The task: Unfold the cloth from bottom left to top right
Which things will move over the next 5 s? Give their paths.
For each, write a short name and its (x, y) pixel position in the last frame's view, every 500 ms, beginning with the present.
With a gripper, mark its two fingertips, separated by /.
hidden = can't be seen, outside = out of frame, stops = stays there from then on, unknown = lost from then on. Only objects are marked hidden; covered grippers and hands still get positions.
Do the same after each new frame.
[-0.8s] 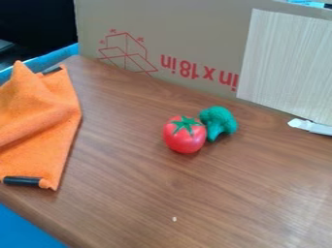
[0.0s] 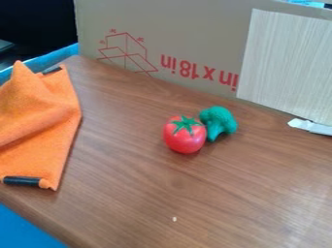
orange cloth: (34, 124) (34, 124) (33, 124) (31, 125) (35, 124) (37, 123) (36, 122) (35, 123) (36, 125) (46, 120) (56, 114)
robot gripper: outside outside outside outside (0, 98)/(3, 96) (0, 91)/(3, 89) (0, 83)/(3, 81) outside (3, 81)/(8, 79) (51, 74)/(57, 73) (98, 68)/(105, 66)

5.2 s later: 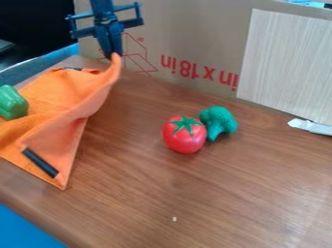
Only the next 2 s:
orange cloth: (57, 115) (79, 122) (88, 124) (90, 124) (92, 123)
robot gripper: (110, 60)/(118, 58) (135, 75)/(142, 74) (155, 80)/(162, 79) (140, 74)/(159, 69) (124, 67)/(156, 60)

